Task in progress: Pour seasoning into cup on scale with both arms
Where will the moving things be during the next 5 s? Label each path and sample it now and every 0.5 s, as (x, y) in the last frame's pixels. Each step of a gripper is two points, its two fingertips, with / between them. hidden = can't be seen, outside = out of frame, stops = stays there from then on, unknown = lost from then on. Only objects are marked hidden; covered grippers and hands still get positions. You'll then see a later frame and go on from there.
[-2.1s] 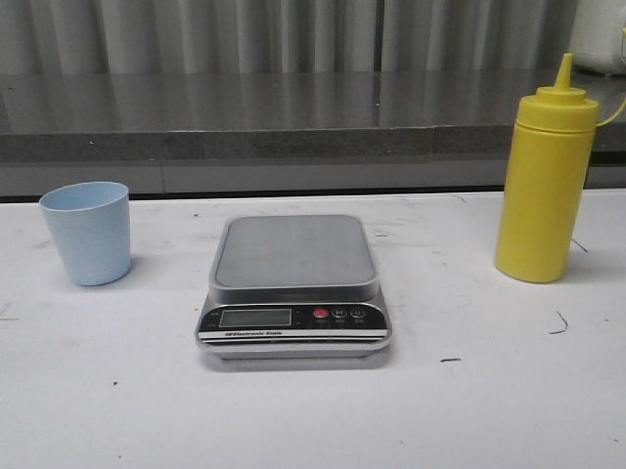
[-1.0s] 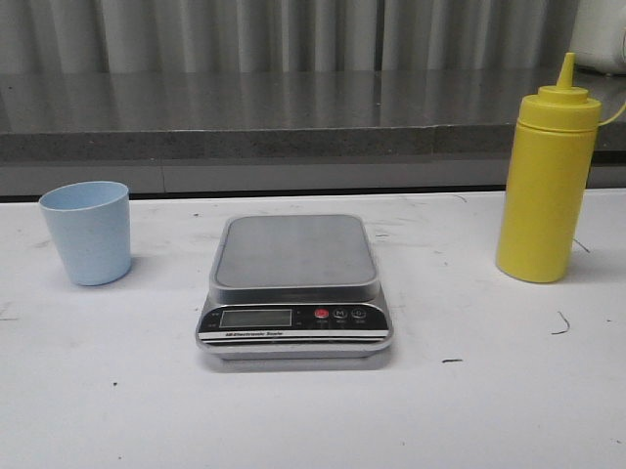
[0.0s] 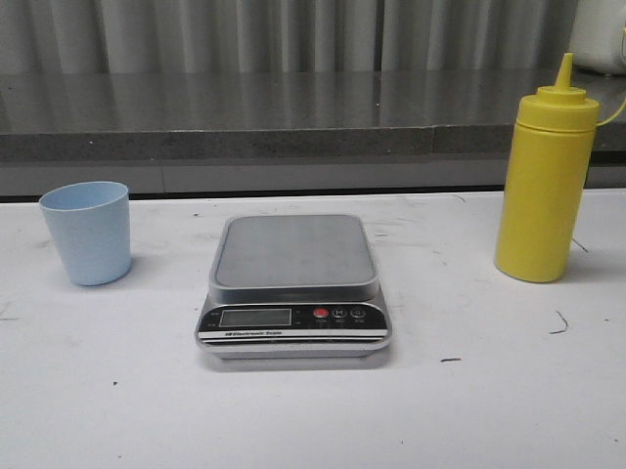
light blue cup: (88, 233) (88, 233) (88, 233) (88, 233) (88, 233) (89, 227) (117, 190) (194, 141) (270, 171) (290, 186) (291, 193)
robot's left gripper: outside outside outside outside/(35, 149) (20, 217)/(74, 221) (48, 216)/(56, 217) (56, 176)/(59, 177) (189, 92)/(191, 92) (254, 144)/(256, 144) (259, 173)/(261, 173) (237, 146)/(276, 148)

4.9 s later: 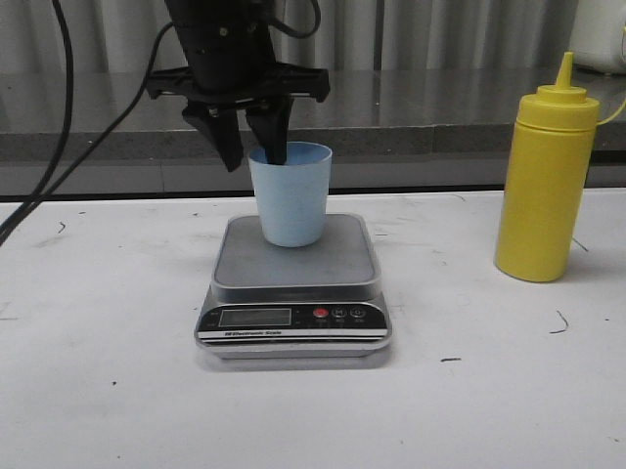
robot's left gripper: (241, 162)/(276, 164) outside/(194, 1) outside outside outside stops
robot's right gripper: outside outside outside outside outside outside outside outside (608, 220)/outside (558, 206)/outside (518, 180)/(588, 180)

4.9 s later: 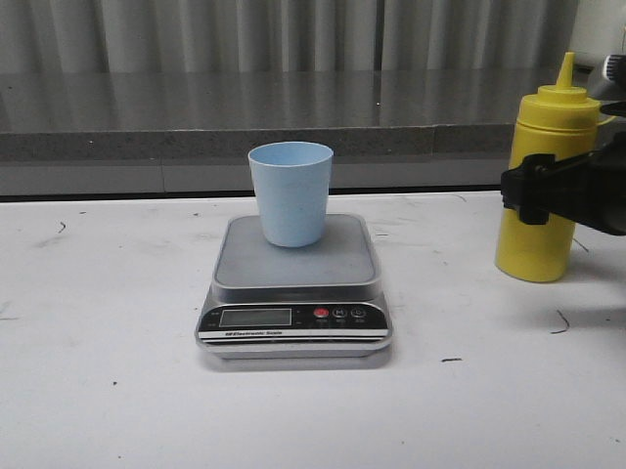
yellow squeeze bottle: (545, 179) (547, 179) (542, 157) (518, 123) (459, 81) (428, 86) (432, 84) (473, 54) (533, 62) (554, 112) (540, 153)
robot's right gripper: (526, 182)/(598, 182) (511, 192)/(569, 192) (510, 182)/(563, 177) (501, 166)/(541, 134) (463, 114)/(475, 67) (446, 109)/(428, 60) (447, 109)/(430, 60) (456, 77)/(477, 26) (546, 76)/(595, 47) (533, 139)/(585, 127) (499, 174)/(546, 164)

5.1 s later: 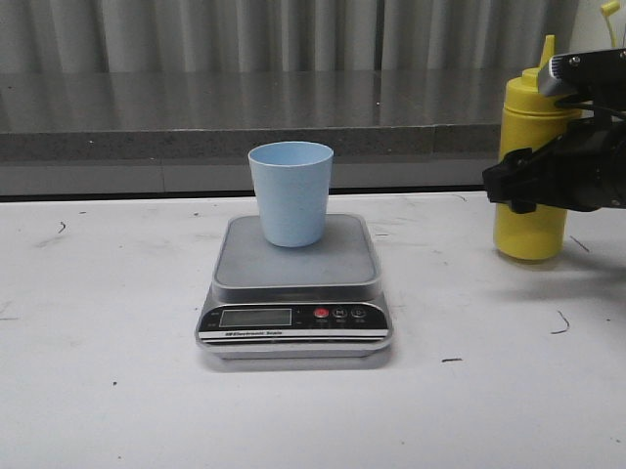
yellow squeeze bottle: (536, 159) (538, 169) stops
robot's right gripper: (503, 178)/(550, 168) (505, 187)/(554, 180) (509, 179)/(573, 170) (603, 227)/outside outside outside stops

